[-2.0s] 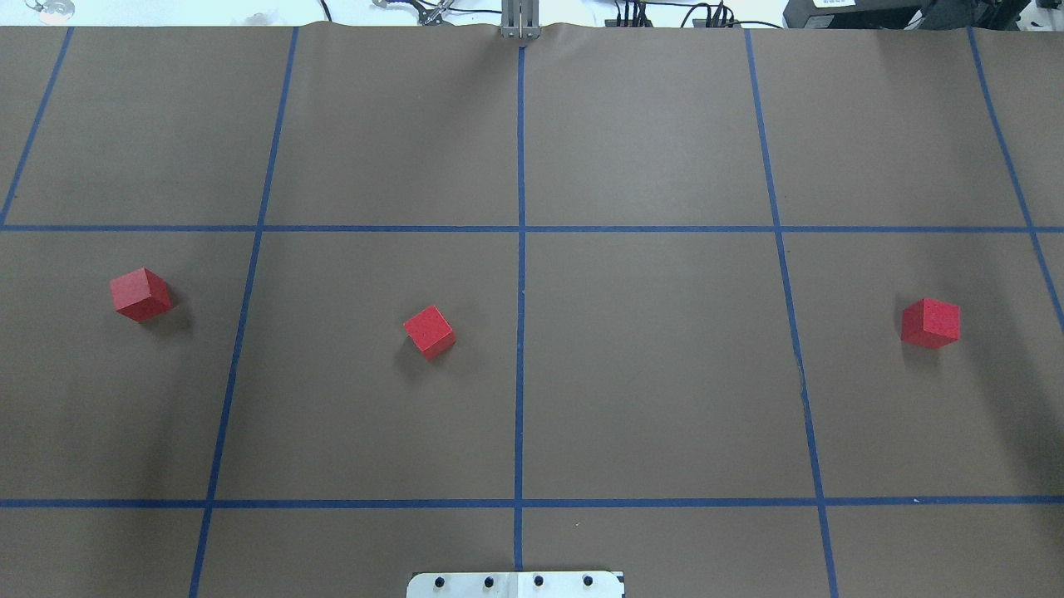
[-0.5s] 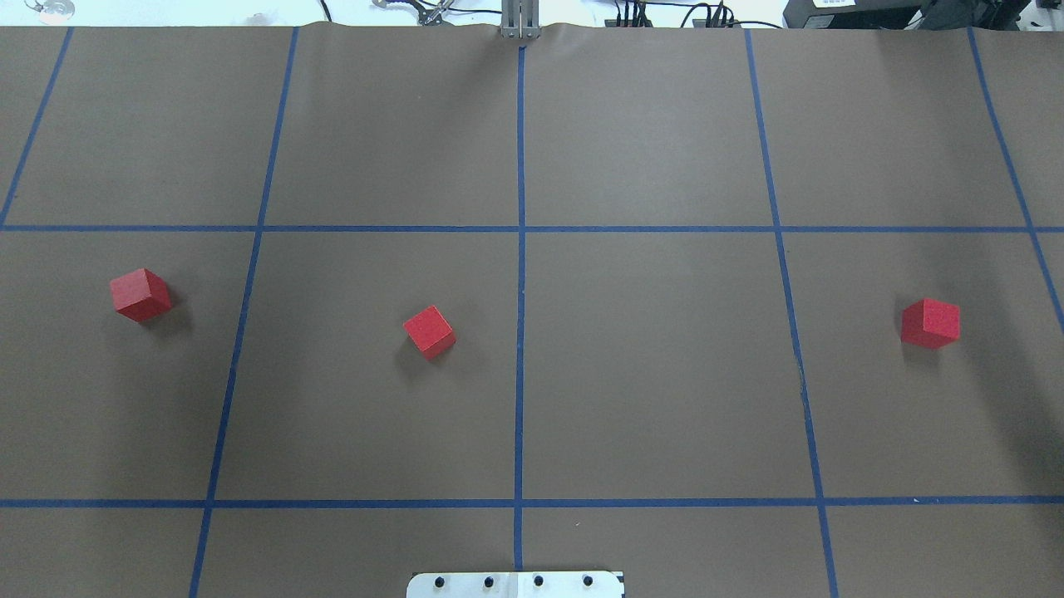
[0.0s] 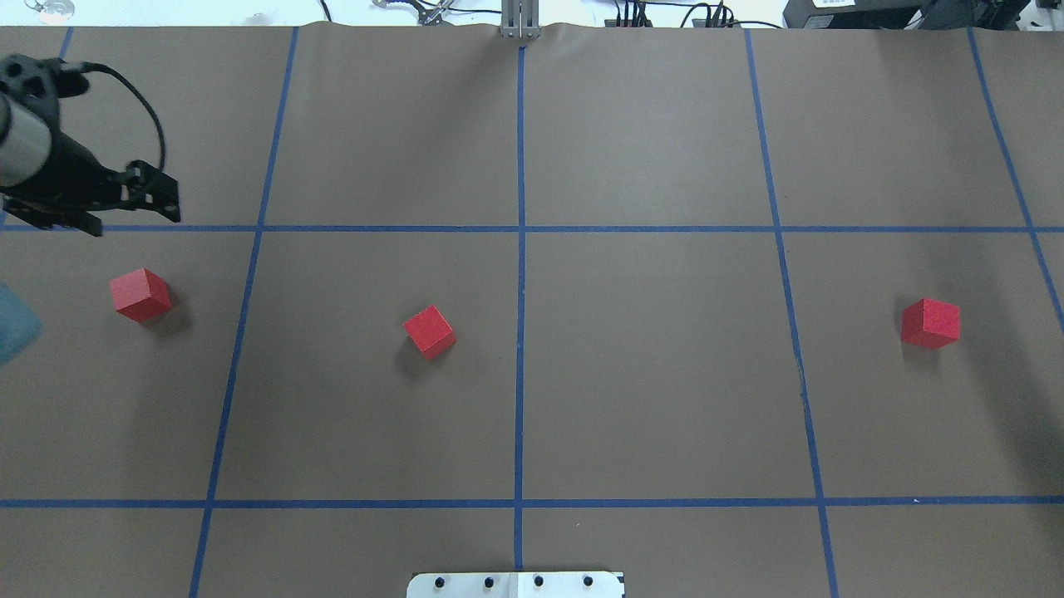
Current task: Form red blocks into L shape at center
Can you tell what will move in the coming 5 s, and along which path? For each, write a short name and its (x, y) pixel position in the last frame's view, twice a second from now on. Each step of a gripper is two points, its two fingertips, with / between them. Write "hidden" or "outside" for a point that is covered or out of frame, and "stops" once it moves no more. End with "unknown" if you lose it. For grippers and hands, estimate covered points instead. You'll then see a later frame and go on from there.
red cube: (429, 332) (429, 332) (429, 332) (429, 332) (429, 332) (429, 332) (429, 333) (429, 334) (430, 314) (443, 293) (485, 284)
robot's left gripper: (101, 226)/(174, 214) (296, 281)/(365, 259) (392, 309)/(456, 286) (395, 324)/(457, 303) (396, 342)/(457, 322) (396, 345)/(456, 325) (396, 344)/(454, 325) (409, 341)/(446, 328) (413, 322)/(449, 309) (419, 295)/(458, 292) (466, 285)/(503, 288)

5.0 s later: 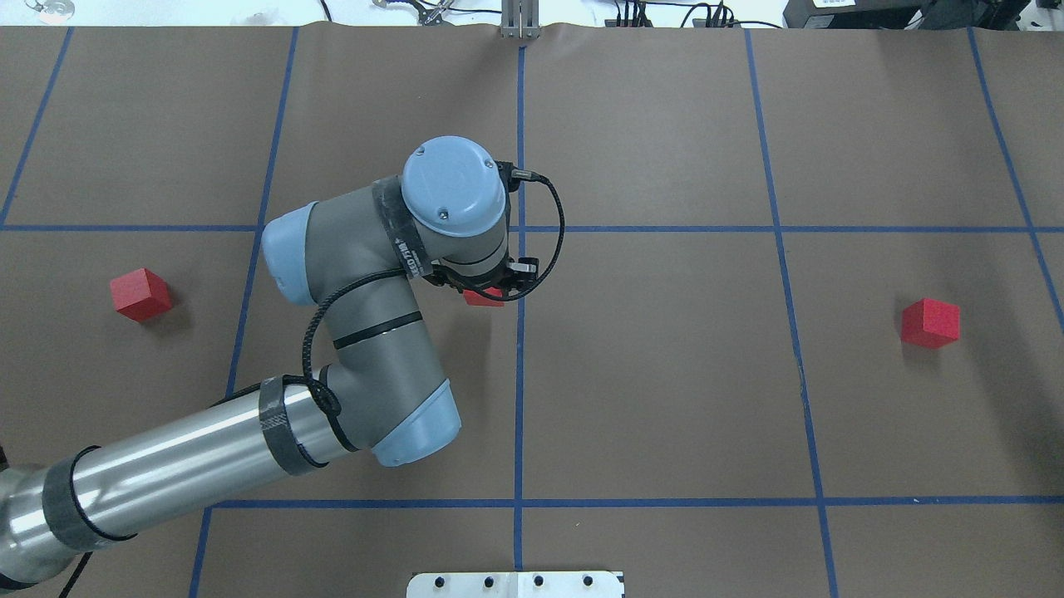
red cube: (484, 284) (505, 287) (511, 287) (515, 287) stops
robot's left gripper: (463, 285)/(501, 288) (486, 288)/(523, 292) (492, 287)/(528, 290) (498, 285)/(534, 288) (501, 286)/(537, 286) (492, 285)/(553, 282) (475, 226)/(540, 218) (399, 121)/(469, 109) (311, 61)/(386, 45) (283, 54)/(359, 39) (282, 57)/(357, 41)
robot's right gripper: outside outside outside outside outside outside outside outside (969, 222)/(1039, 228) (939, 256)/(1003, 258) (924, 284)/(984, 288)

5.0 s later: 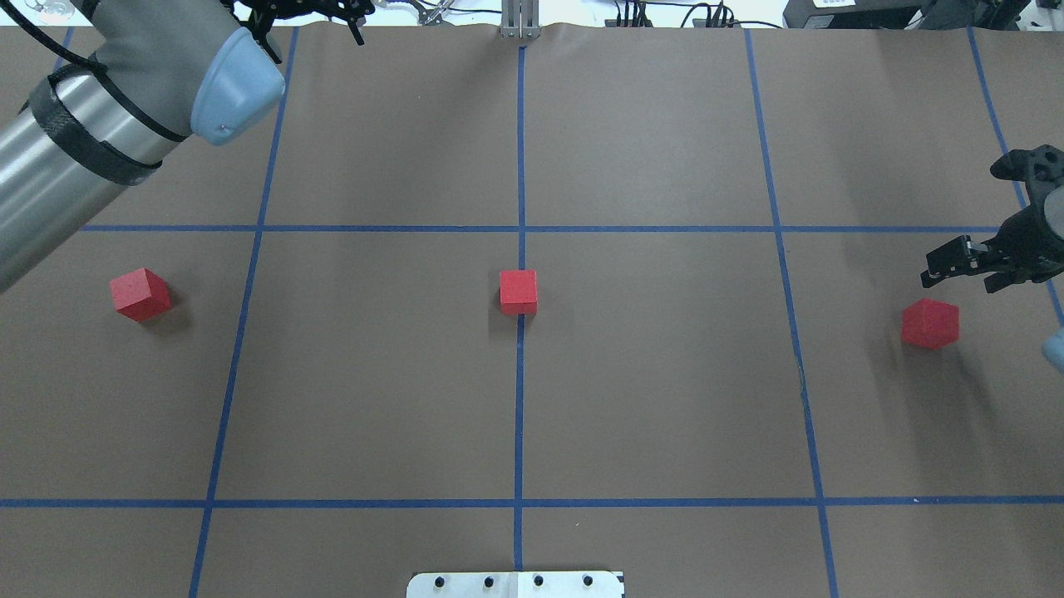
red cube: (931, 322) (931, 322) (931, 323) (931, 323) (929, 322) (920, 312) (909, 300) (864, 251) (773, 211) (676, 194) (616, 199)
robot's left gripper: (282, 56)/(357, 41) (281, 58)/(356, 42) (281, 57)/(356, 41) (283, 56)/(358, 40) (281, 55)/(357, 39) (275, 61)/(350, 45) (274, 61)/(350, 45) (272, 62)/(348, 46) (269, 66)/(344, 50) (227, 81)/(301, 69) (207, 86)/(281, 77)
robot's right gripper: (925, 282)/(985, 287) (908, 301)/(968, 306) (906, 314)/(965, 318) (912, 321)/(972, 326) (902, 316)/(956, 322) (894, 318)/(933, 324) (889, 298)/(923, 302) (846, 244)/(880, 250) (750, 205)/(786, 208) (654, 194)/(690, 193) (591, 198)/(628, 196)

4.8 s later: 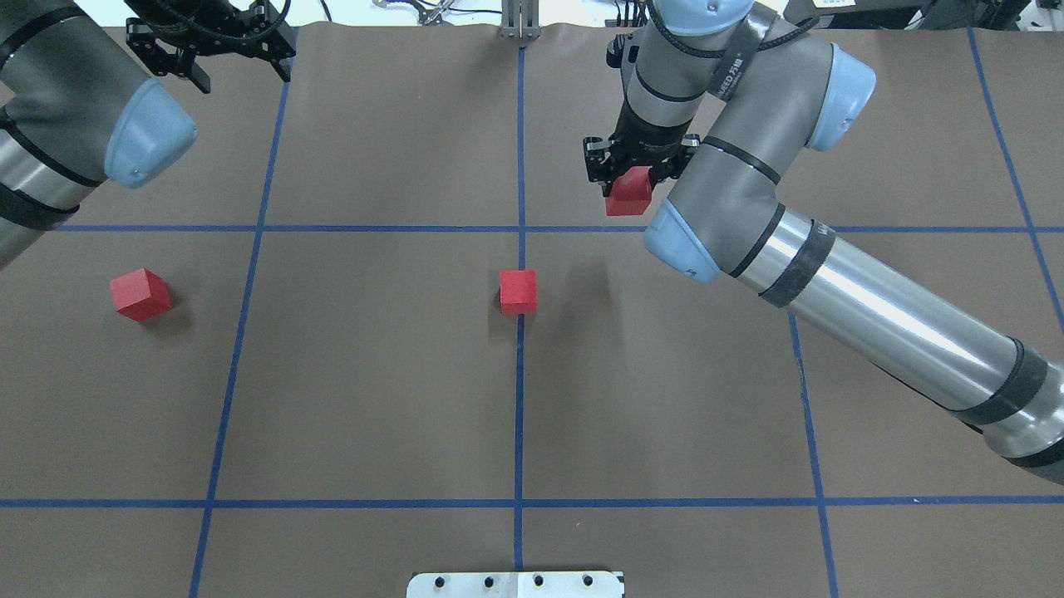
red cube: (628, 191) (590, 216) (553, 289) (518, 363) (513, 356) (517, 350) (518, 335) (519, 323) stops
robot's right gripper: (608, 193)/(644, 191) (551, 238)/(591, 236) (512, 330)/(551, 328) (501, 364)/(539, 360) (495, 356)/(532, 353) (507, 346)/(544, 343) (501, 337)/(537, 336) (502, 320)/(538, 319) stops

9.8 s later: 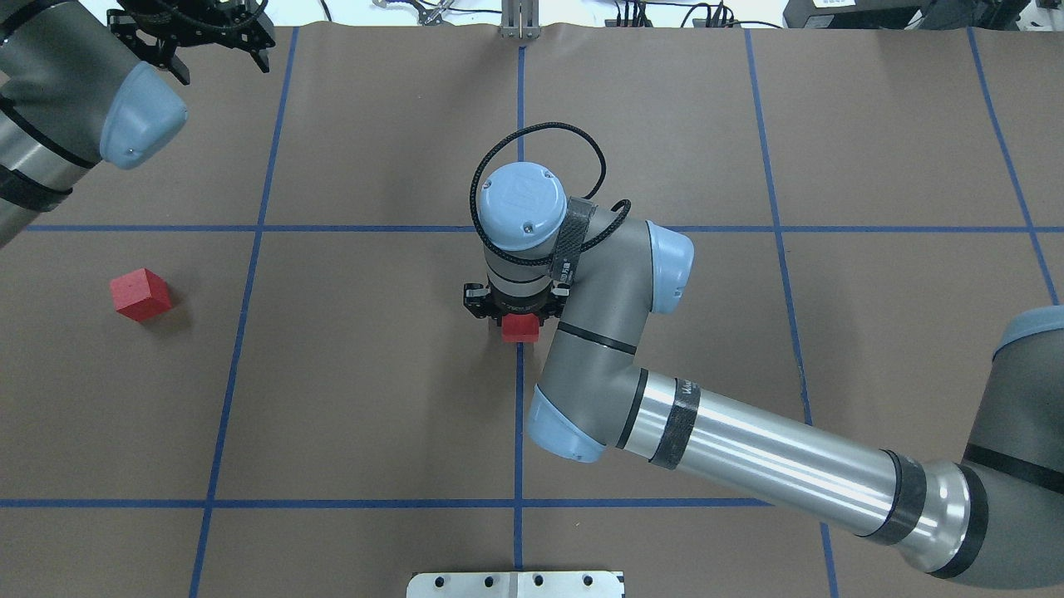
robot's left gripper: (189, 77)/(263, 67) (189, 76)/(263, 67) (189, 76)/(263, 67) (189, 76)/(263, 67) (189, 76)/(263, 66) (186, 74)/(259, 66) (145, 111)/(217, 107) (63, 190)/(134, 185) (45, 250)/(114, 237) (86, 284)/(153, 269) (90, 291)/(157, 278)
robot's right gripper: (503, 320)/(538, 320) (503, 319)/(538, 319) (503, 317)/(539, 317) (496, 315)/(545, 314) (493, 309)/(547, 309) (496, 280)/(560, 282) (526, 223)/(595, 230) (630, 164)/(702, 165) (697, 150)/(768, 143) stops

